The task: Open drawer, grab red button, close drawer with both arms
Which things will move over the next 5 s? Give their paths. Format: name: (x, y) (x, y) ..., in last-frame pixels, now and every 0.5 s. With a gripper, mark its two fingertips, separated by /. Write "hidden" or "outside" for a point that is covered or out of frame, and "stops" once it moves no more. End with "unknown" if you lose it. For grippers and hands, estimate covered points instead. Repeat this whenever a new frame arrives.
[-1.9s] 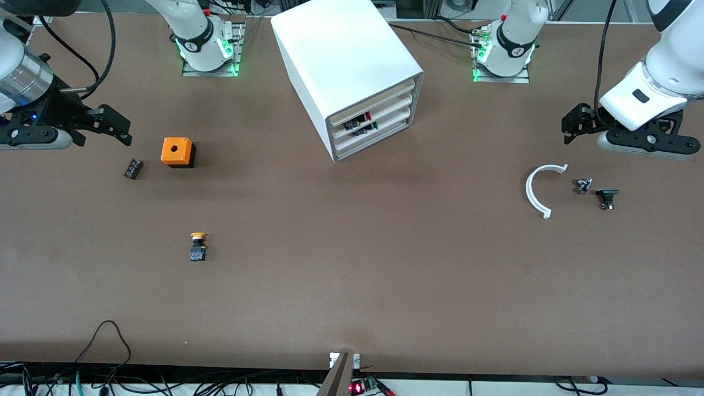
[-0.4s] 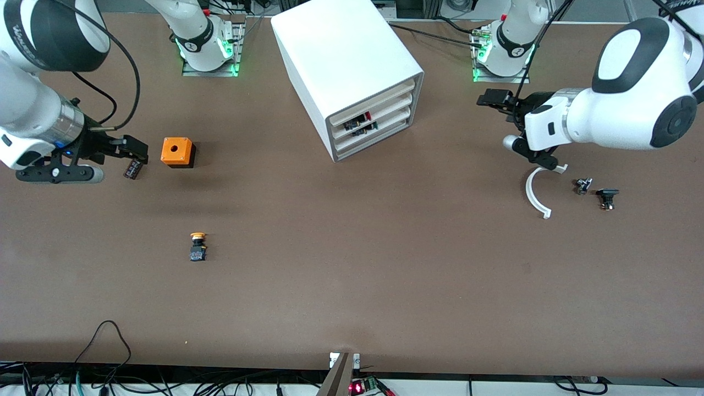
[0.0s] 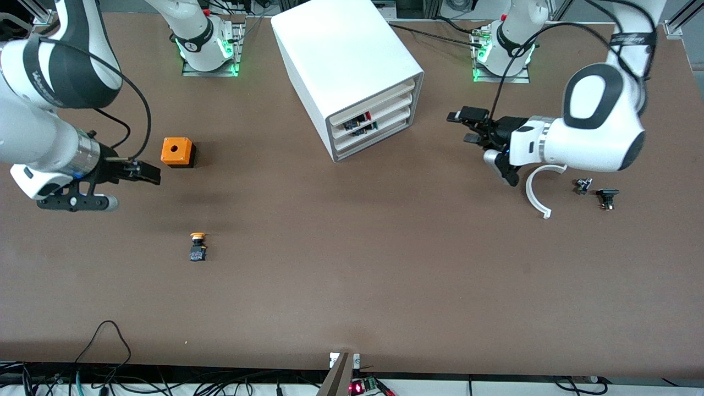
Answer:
white drawer: (352, 73) (352, 73) (352, 73) (352, 73) (354, 77) (358, 84) (369, 103) (379, 121) stops
red button: (357, 121) (357, 121) (357, 121) (358, 122) (359, 125) (363, 132) (374, 150) (384, 168) stops
robot's left gripper: (449, 117)/(465, 136) (417, 121)/(427, 138) (405, 109)/(411, 125) (395, 104)/(399, 116) (387, 106)/(388, 108) (397, 121)/(397, 122) (415, 148)/(415, 149) (422, 155)/(426, 163) (453, 154)/(470, 165) (497, 153)/(525, 166) (545, 165)/(583, 178)
robot's right gripper: (118, 179)/(156, 180) (150, 201)/(187, 203) (179, 199)/(215, 205) (209, 193)/(245, 204) (230, 193)/(263, 209) (252, 191)/(282, 211) (299, 177)/(325, 201) (340, 160)/(360, 187) (366, 153)/(383, 180) (371, 153)/(387, 179) (371, 159)/(383, 178)

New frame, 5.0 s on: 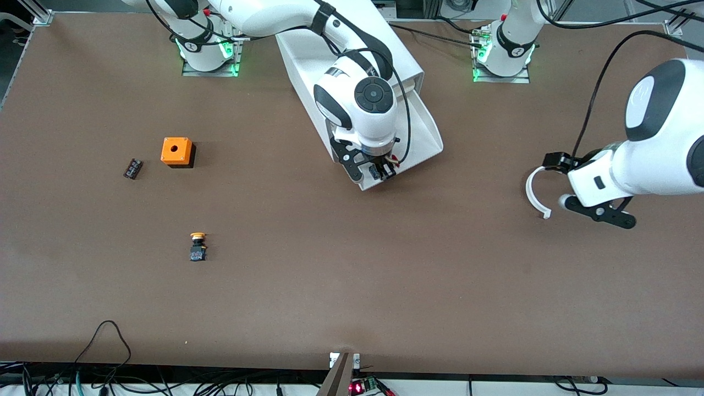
white drawer: (380, 122) (380, 122) (380, 122) (380, 122) (380, 122) (380, 122) (373, 112) (362, 92) (356, 80) (352, 73) (352, 73)
red button: (385, 169) (374, 172) (362, 174) (322, 187) (267, 210) (232, 238) (224, 248) (227, 248) stops
robot's left gripper: (548, 166)/(587, 178) (567, 172)/(610, 183) (529, 204)/(569, 201) (456, 216)/(488, 205) (418, 206)/(447, 194) (402, 194)/(430, 182) (385, 175)/(412, 164) (370, 155)/(397, 145) (364, 144)/(391, 134) (360, 137)/(387, 126) (358, 132)/(385, 121)
robot's right gripper: (372, 159)/(383, 177) (374, 165)/(382, 176) (355, 174)/(364, 185) (307, 191)/(320, 200) (259, 217)/(274, 221) (225, 250)/(240, 250) (216, 258)/(229, 256) (221, 254)/(233, 252) (214, 256)/(236, 253) (194, 263)/(226, 258) (157, 252)/(191, 249)

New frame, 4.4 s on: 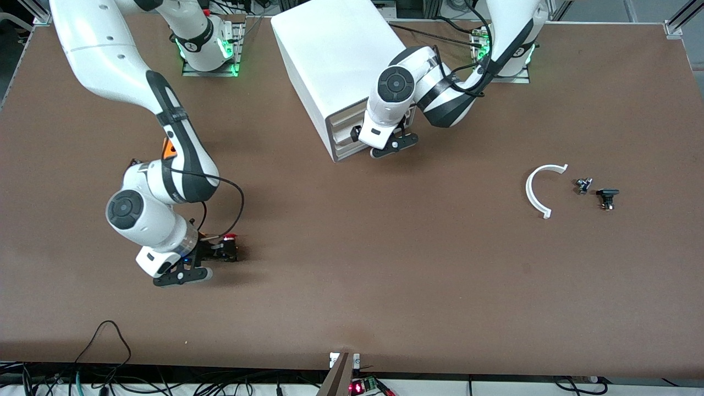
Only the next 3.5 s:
robot's left gripper: (360, 138)/(387, 127) (357, 132)/(385, 121) (378, 136)/(408, 126) (441, 158)/(477, 152) (502, 163)/(544, 165) (572, 156)/(617, 158) (589, 155)/(634, 157) (584, 145)/(629, 148)
robot's right gripper: (199, 264)/(231, 259) (169, 257)/(203, 253) (116, 230)/(153, 229) (100, 186)/(140, 186) (84, 162)/(127, 164) (81, 155)/(124, 158) (78, 155)/(121, 158) (75, 155)/(118, 158)

